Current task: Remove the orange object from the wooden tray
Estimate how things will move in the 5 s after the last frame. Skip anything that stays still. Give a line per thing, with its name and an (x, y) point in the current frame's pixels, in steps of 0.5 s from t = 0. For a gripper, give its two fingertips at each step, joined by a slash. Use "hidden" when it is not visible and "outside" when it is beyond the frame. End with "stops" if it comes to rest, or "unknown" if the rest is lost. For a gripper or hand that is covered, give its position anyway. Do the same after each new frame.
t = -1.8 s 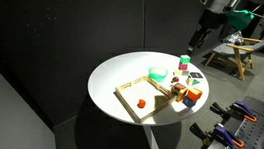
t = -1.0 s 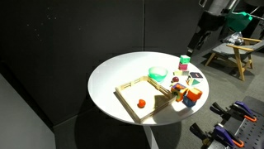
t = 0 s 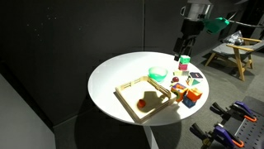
gripper: (186, 55)/(177, 60) (177, 59)/(167, 65) (172, 67)/(163, 73) (171, 75)/(162, 82) (169, 79)/(161, 87) (165, 82)/(157, 91) (157, 83)/(149, 91) (156, 82)/(148, 90) (155, 83)/(147, 91) (154, 87)/(146, 95) (149, 91)/(141, 99)

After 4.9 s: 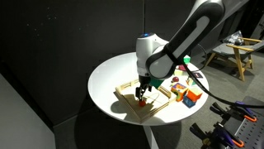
small orange toy fruit: (142, 103) (142, 103) (142, 103) (142, 103) (143, 102) (144, 102) (145, 99) (147, 94) (151, 87) (156, 83) (160, 79)
gripper: (150, 90)/(142, 99) (147, 92)/(139, 100) (146, 93)/(138, 102) (147, 94)/(139, 103) (146, 98)/(141, 103) (146, 99)/(142, 103) (147, 97)/(143, 101) (149, 91)/(144, 95) (154, 85)/(148, 89) (160, 81)/(154, 84) (163, 78)/(157, 80)

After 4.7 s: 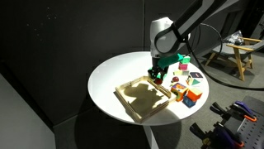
small orange toy fruit: (158, 81) (161, 78) (164, 76) (167, 75) (169, 77) (171, 79) (172, 81) (171, 86) (171, 87) stops
gripper: (162, 80)/(156, 82) (164, 77)/(158, 79) (167, 75)/(161, 76) (170, 75)/(164, 76) (172, 77)/(166, 79) (174, 79)/(168, 80) (176, 79)/(170, 80) (179, 77)/(168, 80) (176, 78)/(165, 81) (172, 77)/(162, 80) (173, 75)/(162, 79)

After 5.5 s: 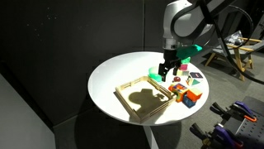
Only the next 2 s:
gripper: (175, 75)/(165, 80) (178, 75)/(168, 82) (181, 71)/(172, 79) (184, 70)/(173, 77) (185, 71)/(173, 77)

